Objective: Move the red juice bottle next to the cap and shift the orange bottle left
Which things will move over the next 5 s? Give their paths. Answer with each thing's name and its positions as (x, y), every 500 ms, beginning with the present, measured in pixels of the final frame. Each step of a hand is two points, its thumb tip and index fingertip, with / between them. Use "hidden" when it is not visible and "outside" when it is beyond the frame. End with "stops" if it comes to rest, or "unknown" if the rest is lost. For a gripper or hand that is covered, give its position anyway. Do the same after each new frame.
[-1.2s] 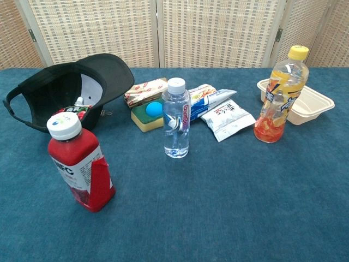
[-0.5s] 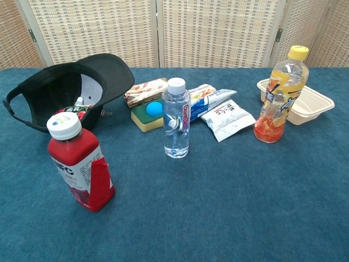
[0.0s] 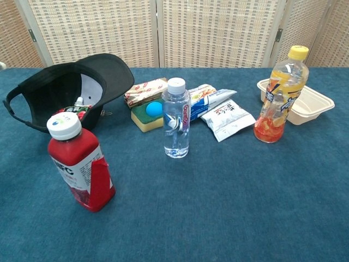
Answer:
red juice bottle with white cap: (82, 163) (82, 163) (82, 163) (84, 163) (84, 156) (91, 124) (101, 117) (104, 118) (106, 118) (105, 114) (104, 114)
left robot hand: (0, 123)/(5, 66) (23, 157)/(73, 97) (62, 170)/(105, 117) (82, 175)/(119, 126) (86, 163)/(112, 136) (97, 130)/(115, 106) (110, 122)/(123, 100) (114, 122)/(126, 95) (113, 122)/(125, 81) (98, 115)/(108, 67) (43, 99)/(52, 48)

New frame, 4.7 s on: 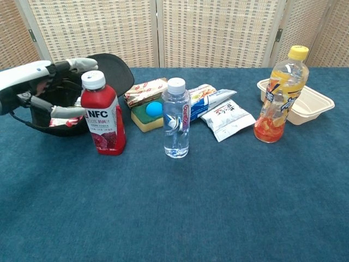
orange bottle with yellow cap: (281, 97) (281, 97) (281, 97) (281, 97) (281, 97) (281, 97) (278, 96) (258, 96) (247, 109) stops
left robot hand: (86, 111)/(97, 63) (15, 91)/(23, 38) outside outside outside outside outside outside outside outside outside
right robot hand: outside outside outside outside (326, 98)/(323, 52) (284, 100)/(281, 62) (272, 95)/(266, 73) (253, 94)/(246, 74) (243, 107)/(234, 85) (244, 112)/(234, 80) (249, 112)/(239, 64)

